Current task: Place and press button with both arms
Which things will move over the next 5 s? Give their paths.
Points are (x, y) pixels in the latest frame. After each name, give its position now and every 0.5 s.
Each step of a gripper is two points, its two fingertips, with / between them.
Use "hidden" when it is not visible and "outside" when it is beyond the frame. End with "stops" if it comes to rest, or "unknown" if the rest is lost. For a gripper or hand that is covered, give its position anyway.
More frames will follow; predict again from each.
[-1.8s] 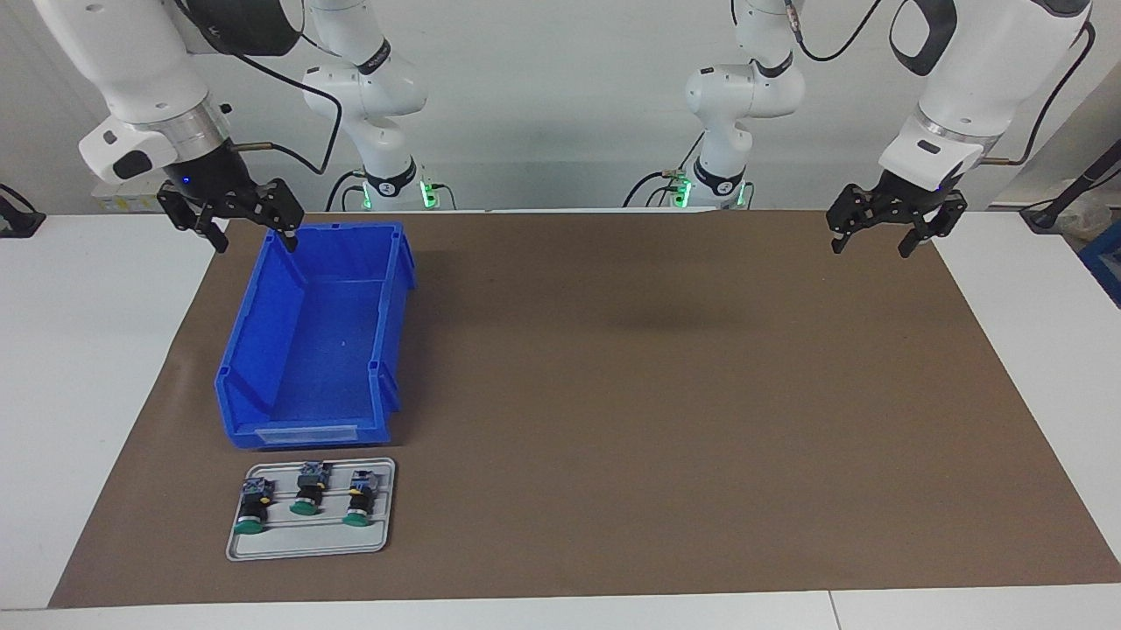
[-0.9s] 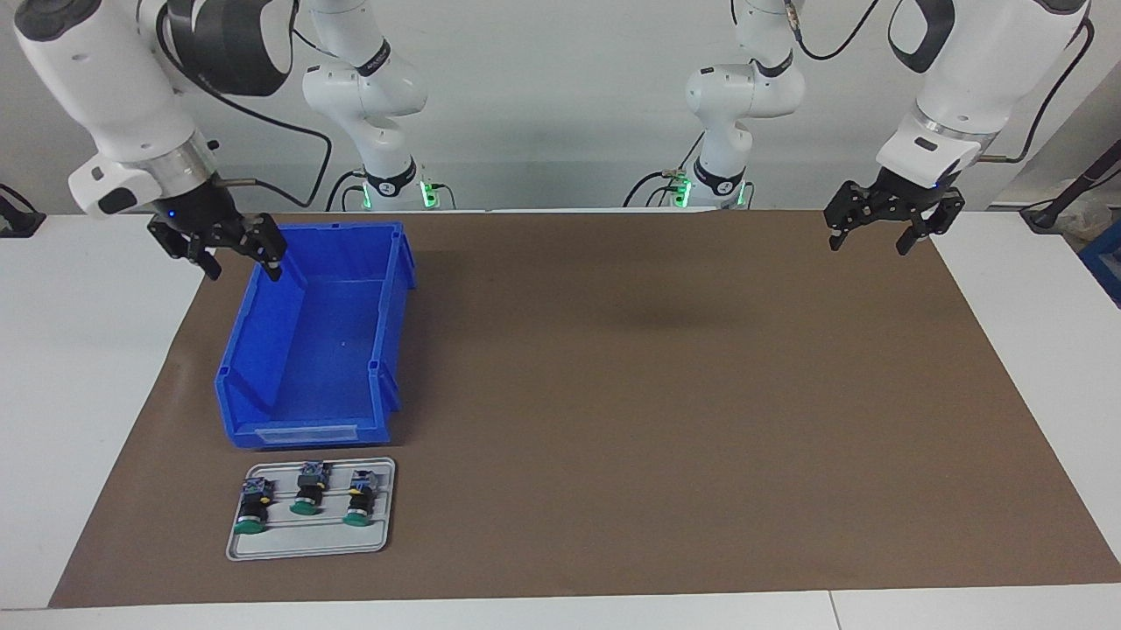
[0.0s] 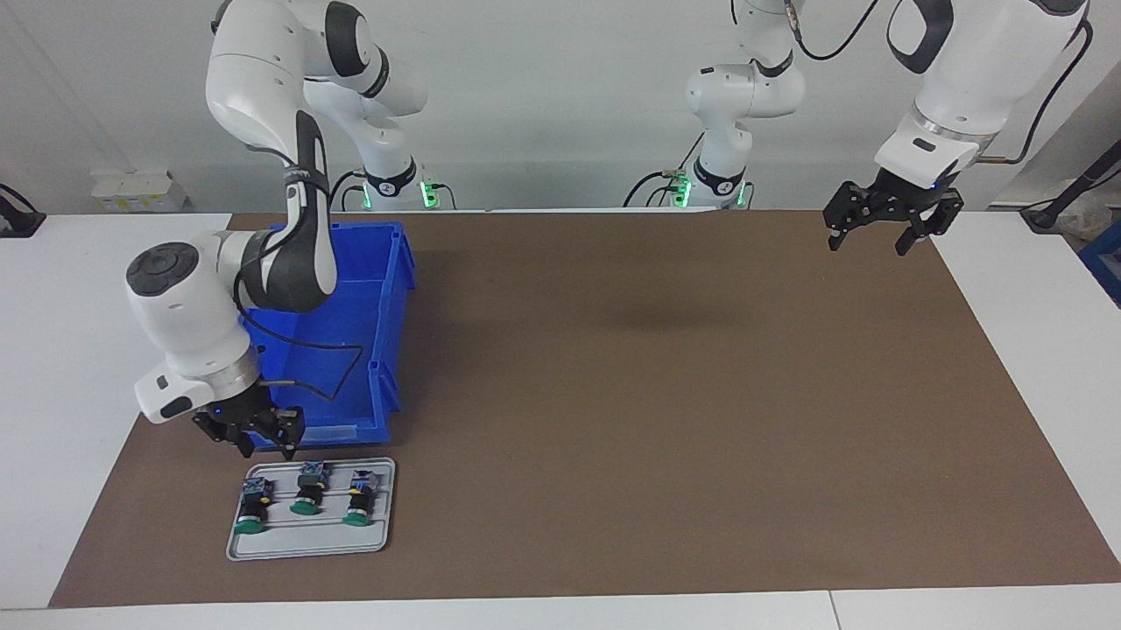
green-capped push button: (310, 488) (310, 488) (310, 488) (310, 488) (310, 488) (310, 488) (298, 486) (292, 480) (320, 455) (397, 426) (472, 397)
robot's right gripper: (250, 454)/(288, 456) (263, 478)/(305, 479) (277, 492)/(318, 494) (277, 492)/(319, 494) (288, 486)/(328, 488) (294, 482)/(329, 484) (299, 479)/(321, 482) (285, 472)/(308, 474) (323, 440)/(346, 446) (403, 411)/(423, 424) (473, 385)/(486, 403)

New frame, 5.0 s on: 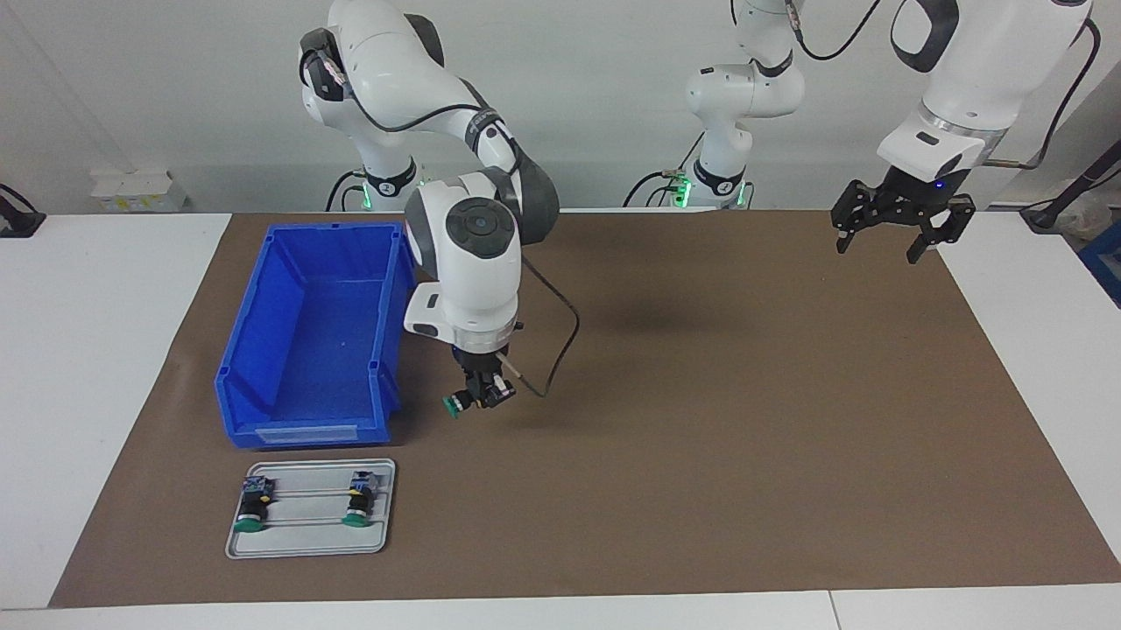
green-capped push button: (471, 397) (531, 385) (551, 384) (570, 383) (587, 381) stops
robot's left gripper: (846, 248)/(912, 256) (838, 248)/(904, 257) (836, 247)/(902, 258) (836, 246)/(902, 259) (836, 245)/(902, 260) (834, 245)/(901, 260) (833, 245)/(899, 260) (782, 257)/(842, 284) (709, 295)/(752, 334) (636, 320)/(664, 360) (588, 348)/(607, 388)
robot's right gripper: (472, 385)/(485, 403) (536, 374)/(543, 394) (575, 371)/(581, 390) (581, 374)/(585, 393) (592, 377)/(595, 394) (597, 364)/(600, 394) (550, 371)/(552, 407) (442, 346)/(453, 385) (370, 293)/(400, 322) (321, 242)/(368, 252) (311, 256)/(360, 258)

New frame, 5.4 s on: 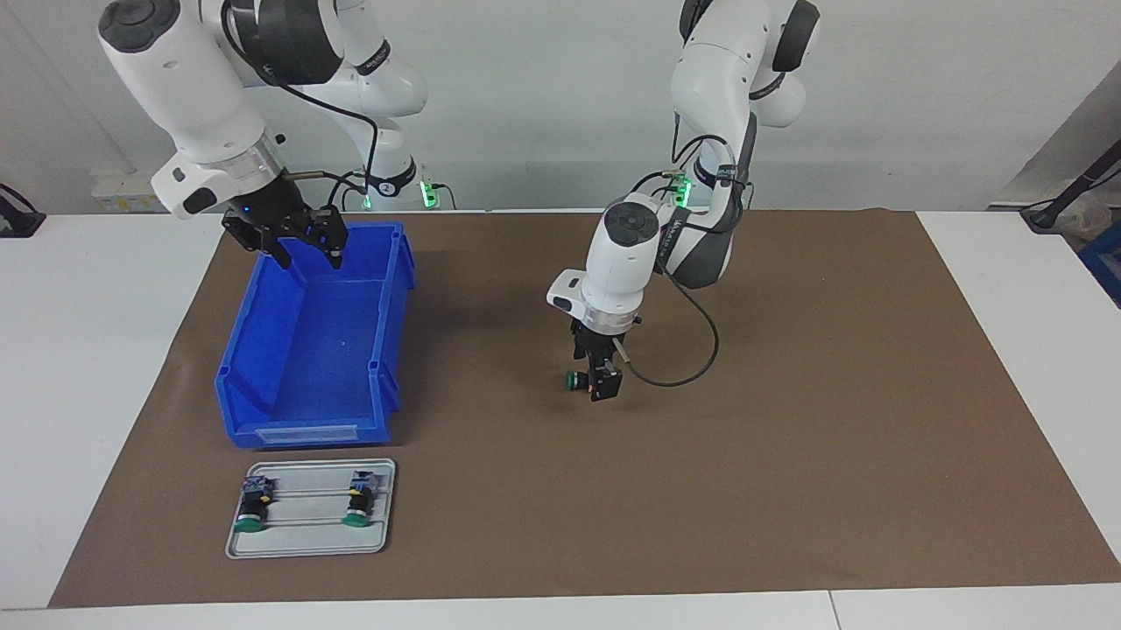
green-capped push button: (589, 380) (589, 380) (589, 380) (589, 380) (596, 379) (630, 373) (660, 375) (663, 374) (648, 366) (663, 359) (669, 361)
robot's left gripper: (578, 360)/(596, 398) (576, 368)/(592, 404) (571, 365)/(586, 399) (571, 375)/(578, 391) (572, 375)/(580, 391) (612, 369)/(624, 385) (645, 370)/(657, 388) (645, 368)/(657, 386) (634, 360)/(645, 377) (651, 354)/(663, 370) (663, 351)/(674, 366)
robot's right gripper: (288, 263)/(336, 263) (265, 250)/(324, 252) (262, 249)/(325, 251) (262, 254)/(325, 254) (256, 255)/(319, 256) (258, 255)/(321, 256) (259, 255)/(322, 256) stops

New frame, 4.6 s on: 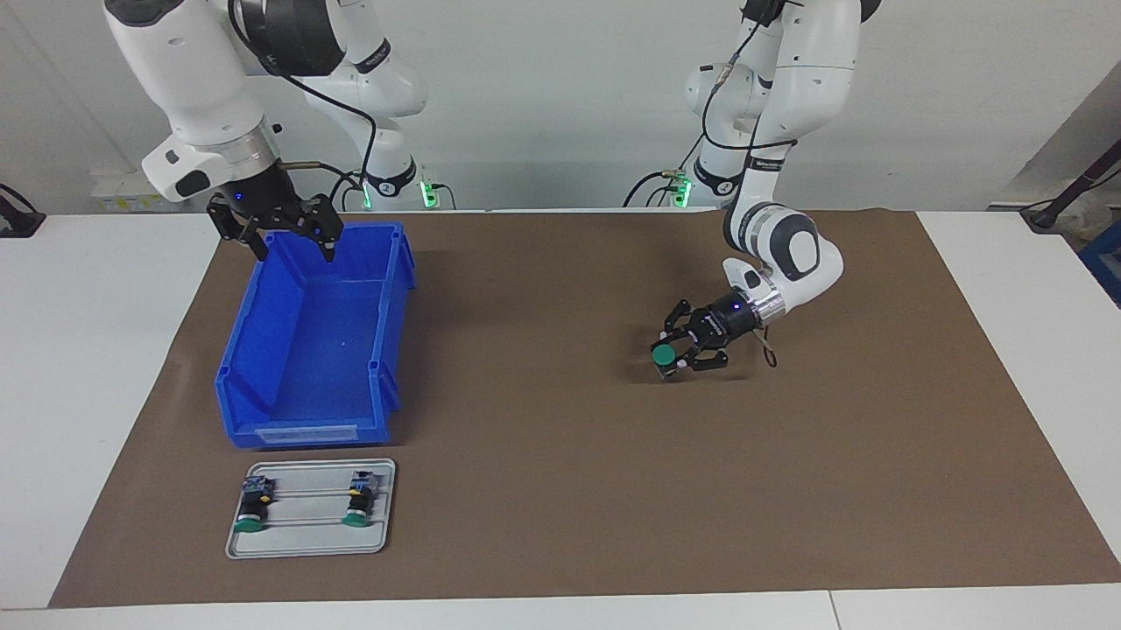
robot's left gripper: (654, 353)/(665, 369) (664, 351)/(675, 367) (662, 339)/(687, 373) (676, 338)/(700, 372) (707, 338)/(729, 372) (725, 339)/(749, 376) (743, 334)/(768, 372) (746, 317)/(776, 354) (723, 324)/(750, 346) (714, 342)/(715, 342) (687, 357)/(687, 357)

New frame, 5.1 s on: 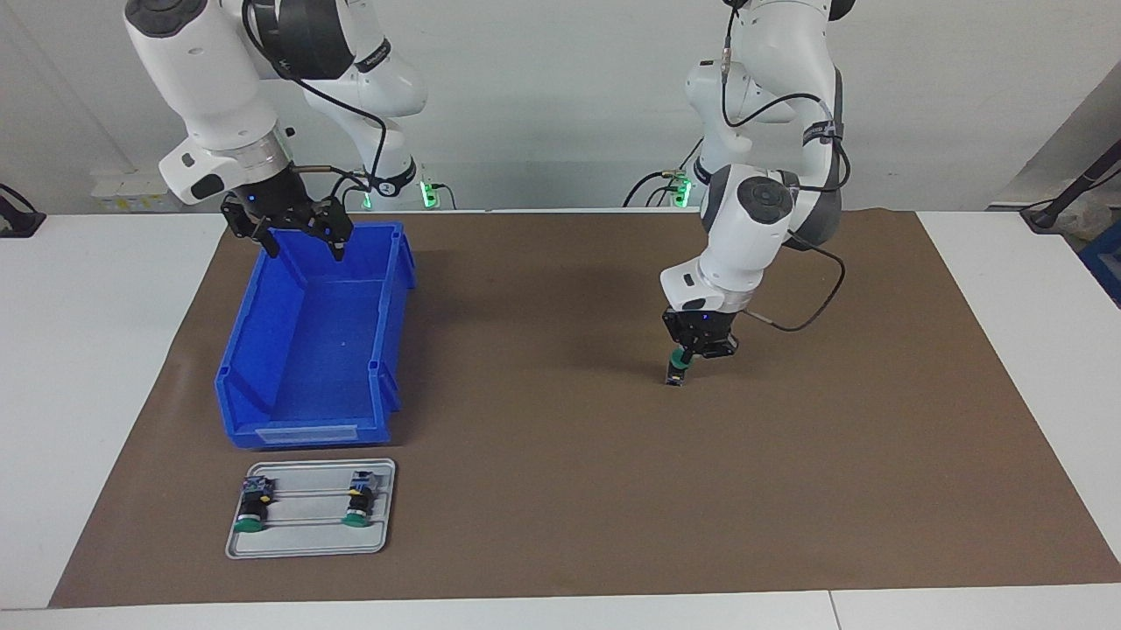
robot's left gripper: (686, 359)/(686, 359) (683, 364)/(684, 364) (694, 350)/(694, 350) (745, 317)/(786, 331) (840, 272)/(899, 281) (865, 231)/(927, 239) (858, 246)/(919, 249) (861, 244)/(922, 247) stops
robot's right gripper: (277, 253)/(338, 256) (278, 252)/(338, 255) (278, 252)/(338, 255) (279, 252)/(339, 255) (279, 252)/(339, 255) (280, 252)/(339, 255) (280, 252)/(340, 255) (354, 256)/(408, 256) (498, 287)/(546, 287) (620, 348)/(660, 349) (670, 351)/(711, 345)

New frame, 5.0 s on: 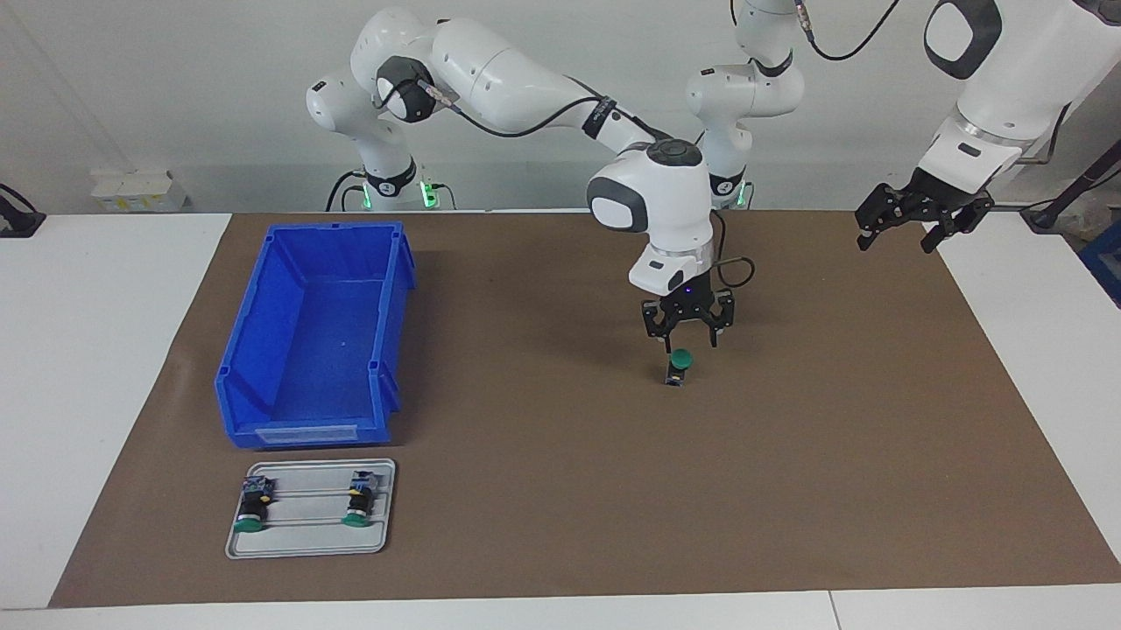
green-capped push button: (678, 366) (678, 366) (678, 366) (678, 366) (678, 366) (679, 366) (664, 371) (642, 378) (586, 378) (470, 379) (351, 366)
robot's right gripper: (670, 350)/(711, 345) (662, 359)/(704, 354) (661, 364)/(699, 360) (663, 367)/(701, 362) (665, 370)/(698, 366) (669, 371)/(694, 367) (672, 371)/(692, 368) (656, 383)/(676, 381) (579, 381)/(603, 381) (463, 380)/(489, 384) (328, 369)/(354, 374)

